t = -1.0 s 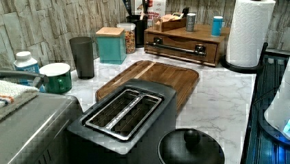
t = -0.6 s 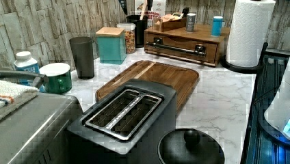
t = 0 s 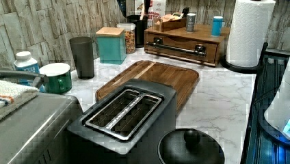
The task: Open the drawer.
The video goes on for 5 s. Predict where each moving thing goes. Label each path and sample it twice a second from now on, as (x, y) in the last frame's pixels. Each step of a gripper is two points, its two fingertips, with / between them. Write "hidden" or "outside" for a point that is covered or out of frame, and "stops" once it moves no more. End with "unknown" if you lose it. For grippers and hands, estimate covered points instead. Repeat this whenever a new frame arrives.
robot gripper: (125, 17)/(146, 13) (134, 24)/(150, 19) (145, 24)/(157, 18) (155, 27)/(167, 20) (155, 33)/(166, 25) (162, 45)/(172, 37) (163, 50)/(174, 41) (162, 58)/(173, 48) (163, 62)/(174, 53) (164, 62)/(171, 55) (158, 65)/(164, 59)

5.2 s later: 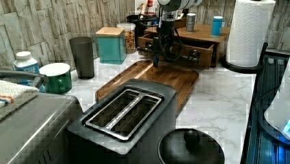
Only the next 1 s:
wooden drawer with black handle: (179, 49) (172, 55) (168, 58)
robot gripper: (155, 67)/(161, 61) (145, 75)/(152, 68) (140, 79)/(148, 72)

